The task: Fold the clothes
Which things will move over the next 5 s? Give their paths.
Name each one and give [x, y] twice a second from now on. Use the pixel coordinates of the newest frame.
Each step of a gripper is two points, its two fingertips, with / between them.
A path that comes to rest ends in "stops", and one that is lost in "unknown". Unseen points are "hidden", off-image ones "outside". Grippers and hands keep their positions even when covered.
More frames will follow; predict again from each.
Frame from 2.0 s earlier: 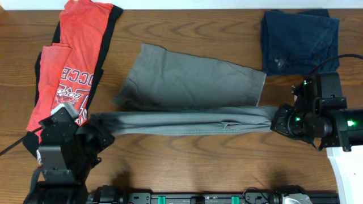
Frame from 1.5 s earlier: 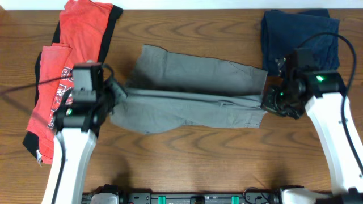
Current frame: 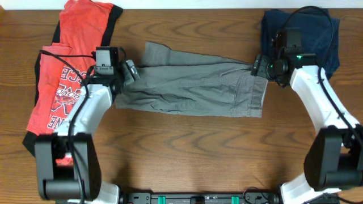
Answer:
robot's left gripper: [110, 79]/[133, 69] [109, 91]/[134, 81] [110, 91]/[135, 81] [111, 87]/[136, 77] [116, 92]/[139, 82] [116, 92]/[139, 82] [138, 88]/[149, 86] [143, 77]/[150, 76] [139, 47]/[146, 46] [124, 88]/[137, 85] [122, 98]/[138, 94]
robot's right gripper: [253, 68]/[273, 73] [241, 80]/[241, 80] [233, 62]/[233, 62] [229, 61]/[229, 61] [202, 71]/[202, 71] [198, 60]/[198, 60] [211, 55]/[211, 55] [214, 56]/[214, 56] [216, 59]/[220, 59] [235, 66]/[255, 70] [236, 76]/[256, 80]

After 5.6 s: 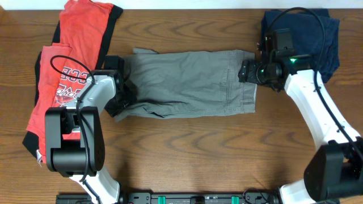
grey shorts: [187, 84] [184, 85] [183, 86] [183, 86] [183, 86] [197, 87] [204, 84] [191, 83] [188, 83] [185, 85] [180, 89]
robot's left gripper: [117, 110]/[129, 102] [113, 110]/[127, 103] [106, 89]/[124, 83] [107, 86]/[125, 82] [111, 92]/[128, 88] [113, 91]/[130, 86] [132, 87]/[135, 86] [141, 90]/[141, 90] [149, 95]/[149, 95] [153, 94]/[154, 94] [153, 94]/[154, 94]
robot's right gripper: [239, 74]/[261, 78] [240, 83]/[260, 88] [244, 88]/[261, 92] [242, 90]/[254, 93] [247, 91]/[248, 92] [268, 89]/[268, 89] [259, 63]/[259, 63] [227, 53]/[227, 53] [222, 55]/[222, 55] [205, 57]/[205, 57] [169, 74]/[169, 74]

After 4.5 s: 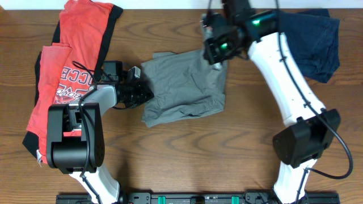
grey shorts: [185, 85] [179, 90] [177, 92] [175, 95] [168, 93] [168, 93] [168, 93] [168, 93] [168, 93] [168, 93] [171, 88]
robot's left gripper: [153, 94]/[154, 94] [153, 94]/[154, 94] [153, 94]/[154, 94] [149, 96]/[155, 93] [123, 112]/[143, 101] [105, 111]/[128, 98] [95, 109]/[120, 96] [98, 110]/[121, 97] [98, 109]/[121, 96] stops
robot's right gripper: [202, 57]/[202, 57] [167, 76]/[167, 76] [156, 84]/[156, 84] [145, 90]/[163, 79] [156, 85]/[174, 76] [171, 95]/[187, 87] [189, 99]/[205, 93] [201, 82]/[216, 77] [192, 71]/[207, 66] [175, 114]/[187, 103] [185, 114]/[198, 102]

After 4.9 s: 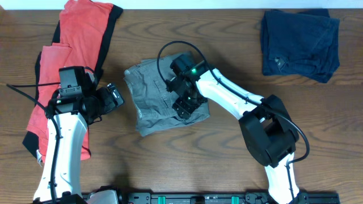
grey shorts: [168, 93] [183, 68] [195, 57] [200, 57] [200, 57] [201, 57] [207, 53] [216, 51] [228, 40] [252, 31] [294, 31]
robot's left gripper: [98, 107]/[121, 94] [98, 107]/[121, 94] [98, 106]/[121, 93] [97, 105]/[120, 92] [89, 107]/[114, 94] stops
robot's right gripper: [182, 116]/[195, 103] [194, 89]/[208, 79] [211, 74]/[228, 63] [162, 69]/[181, 54] [165, 72]/[182, 61] [171, 70]/[188, 60] [188, 63]/[188, 63] [196, 55]/[196, 55] [218, 33]/[218, 33] outside outside

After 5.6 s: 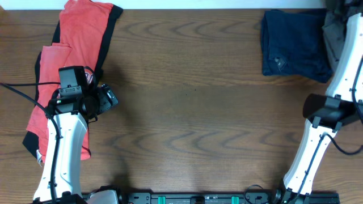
grey shorts: [345, 31] [326, 31] [309, 38] [305, 38] [302, 38] [300, 38] stops
robot's right gripper: [360, 5]/[360, 5] [328, 12]/[328, 12] [283, 29]/[283, 29] [260, 35]/[283, 31] [262, 12]/[289, 10] [271, 20]/[296, 23] [267, 28]/[293, 30] [282, 7]/[317, 8] [283, 7]/[321, 6] [285, 11]/[324, 8] outside

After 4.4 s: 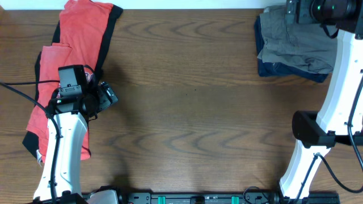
robot's left gripper: [86, 105]/[111, 92] [86, 105]/[111, 92] [86, 105]/[111, 92] [86, 105]/[111, 92] [86, 106]/[111, 92] [86, 106]/[111, 92] [86, 106]/[111, 92] [86, 106]/[111, 92] [77, 92]/[106, 81] [87, 92]/[120, 93] [94, 108]/[127, 110]
robot's right gripper: [285, 10]/[324, 8] outside [283, 51]/[324, 48] [266, 104]/[299, 102] [262, 114]/[293, 112] stops

